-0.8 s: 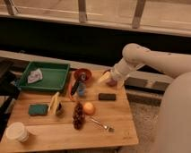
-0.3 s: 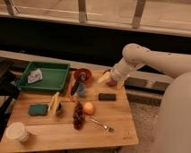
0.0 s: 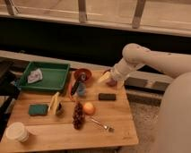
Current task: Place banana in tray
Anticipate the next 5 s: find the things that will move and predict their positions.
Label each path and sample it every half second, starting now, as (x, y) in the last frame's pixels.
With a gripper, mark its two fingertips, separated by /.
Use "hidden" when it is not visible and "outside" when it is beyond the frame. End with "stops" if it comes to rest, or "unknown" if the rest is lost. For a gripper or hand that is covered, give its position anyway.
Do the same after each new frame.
yellow banana: (54, 103) (54, 103) (54, 103) (54, 103) (54, 103) (54, 103) (54, 103) (54, 103) (54, 103) (54, 103) (54, 97)
robot's right gripper: (101, 82)/(119, 87) (101, 82)/(119, 87) (101, 82)/(119, 87) (101, 82)/(119, 86) (89, 88)/(107, 88) (62, 95)/(81, 90) (52, 96)/(73, 91) (46, 99)/(65, 94) (43, 104)/(62, 98) (48, 105)/(65, 100) (54, 102)/(60, 101)

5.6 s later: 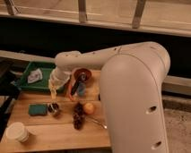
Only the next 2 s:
yellow banana: (53, 89) (47, 74) (47, 72) (50, 71) (51, 71)
robot's right gripper: (55, 88)/(56, 88) (50, 74)/(51, 73) (50, 70)/(51, 70) (50, 67)/(53, 67) (49, 72)/(61, 72)

